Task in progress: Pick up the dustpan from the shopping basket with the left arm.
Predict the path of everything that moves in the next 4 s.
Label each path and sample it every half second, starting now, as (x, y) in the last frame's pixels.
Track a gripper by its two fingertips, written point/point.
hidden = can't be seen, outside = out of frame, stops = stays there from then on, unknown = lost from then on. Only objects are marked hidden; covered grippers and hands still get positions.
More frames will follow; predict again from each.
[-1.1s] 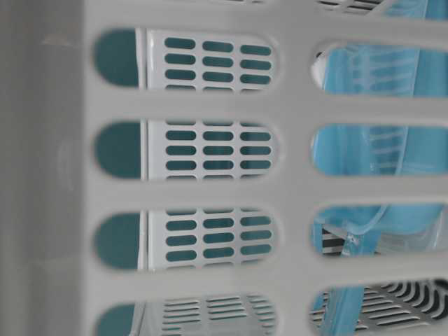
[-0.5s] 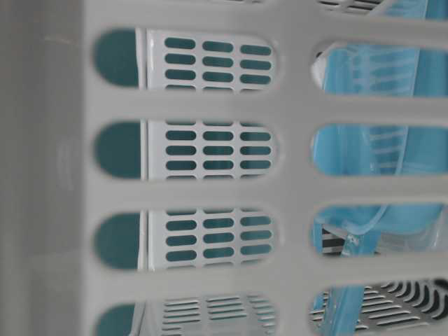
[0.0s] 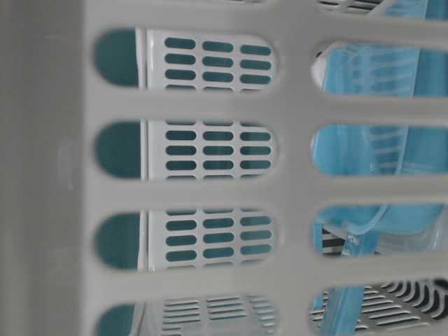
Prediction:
blue plastic dustpan: (391, 136) (391, 136) (391, 136) (380, 130) (268, 105) (32, 70) (54, 74) (76, 77) (94, 81)
black robot gripper: outside (199, 237)/(203, 265) (301, 250)/(326, 289) (347, 272)/(379, 300) (322, 274)/(339, 287) outside outside outside outside

